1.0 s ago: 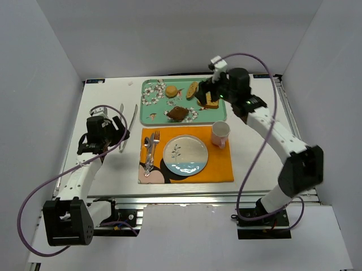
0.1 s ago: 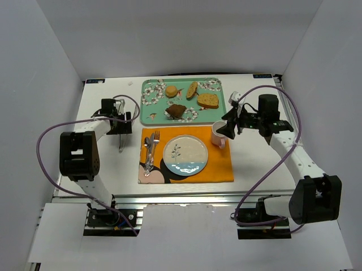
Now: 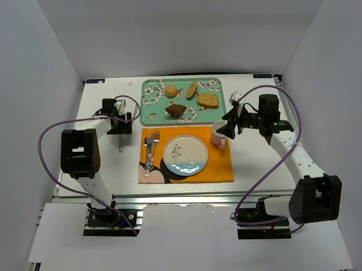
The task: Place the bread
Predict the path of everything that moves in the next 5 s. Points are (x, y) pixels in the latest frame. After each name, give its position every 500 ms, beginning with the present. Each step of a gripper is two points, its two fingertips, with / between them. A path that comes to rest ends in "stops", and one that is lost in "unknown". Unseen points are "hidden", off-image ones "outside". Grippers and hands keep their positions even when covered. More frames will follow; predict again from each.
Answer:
metal tongs: (125, 128) (123, 125) (141, 105) (154, 95) (156, 93) (159, 98) (161, 96) (163, 94) (164, 94) (165, 94) (164, 97)
robot's left gripper: (118, 133)/(131, 133) (125, 132)/(127, 132) (143, 110)/(144, 109) (154, 99)/(159, 97) (153, 98)/(159, 95) (155, 104)/(162, 100) (158, 102)/(164, 97) (160, 102)/(166, 97) (162, 100)/(167, 95) (164, 99)/(166, 96) (164, 102)/(167, 100)
robot's right gripper: (216, 130)/(221, 118) (220, 128)/(226, 117) (222, 127)/(228, 116) stops

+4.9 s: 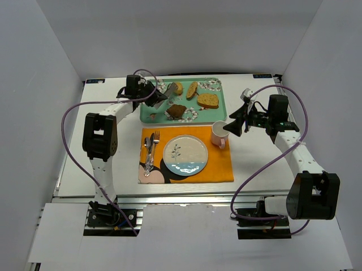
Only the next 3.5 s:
small round bread bun: (177, 88) (176, 90) (186, 133) (186, 145) stops
metal tongs: (165, 96) (160, 103) (167, 144) (167, 153) (167, 146) (153, 124) (123, 121) (122, 125)
robot's left gripper: (165, 100)/(167, 98) (158, 106)/(161, 104) (164, 149)/(167, 148) (165, 157)/(169, 155) (163, 152)/(169, 149) (154, 132)/(156, 132) (121, 124)/(126, 124) (116, 132)/(128, 130)
robot's right gripper: (223, 127)/(229, 116) (223, 127)/(229, 116) (223, 128)/(228, 117) (223, 128)/(228, 117) (223, 129)/(228, 118) (223, 130)/(228, 118) (220, 135)/(223, 122) (217, 136)/(224, 120)

